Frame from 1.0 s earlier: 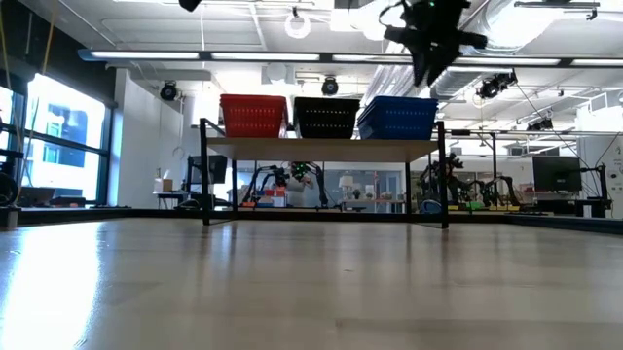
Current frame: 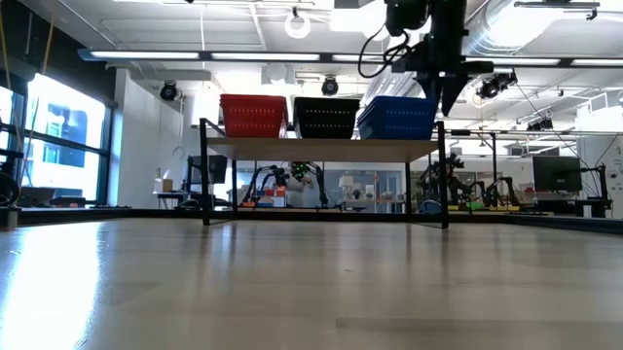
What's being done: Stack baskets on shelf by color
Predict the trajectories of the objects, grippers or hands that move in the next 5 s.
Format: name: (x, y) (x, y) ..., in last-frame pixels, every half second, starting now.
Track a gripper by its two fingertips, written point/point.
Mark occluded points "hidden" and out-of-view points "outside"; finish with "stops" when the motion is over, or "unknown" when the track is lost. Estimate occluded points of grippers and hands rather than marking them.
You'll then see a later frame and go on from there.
robot's left gripper: outside outside outside (189, 8)/outside (174, 40)/(169, 30) (169, 66)/(164, 56) stops
robot's right gripper: (434, 116)/(444, 116) (432, 116)/(441, 116) (448, 89)/(457, 90) (444, 32)/(452, 36) (448, 23)/(456, 27) (449, 20)/(456, 24) (471, 30)/(476, 38) (488, 52)/(489, 62) (502, 66)/(498, 76) (496, 84)/(490, 94) (497, 78)/(489, 89)

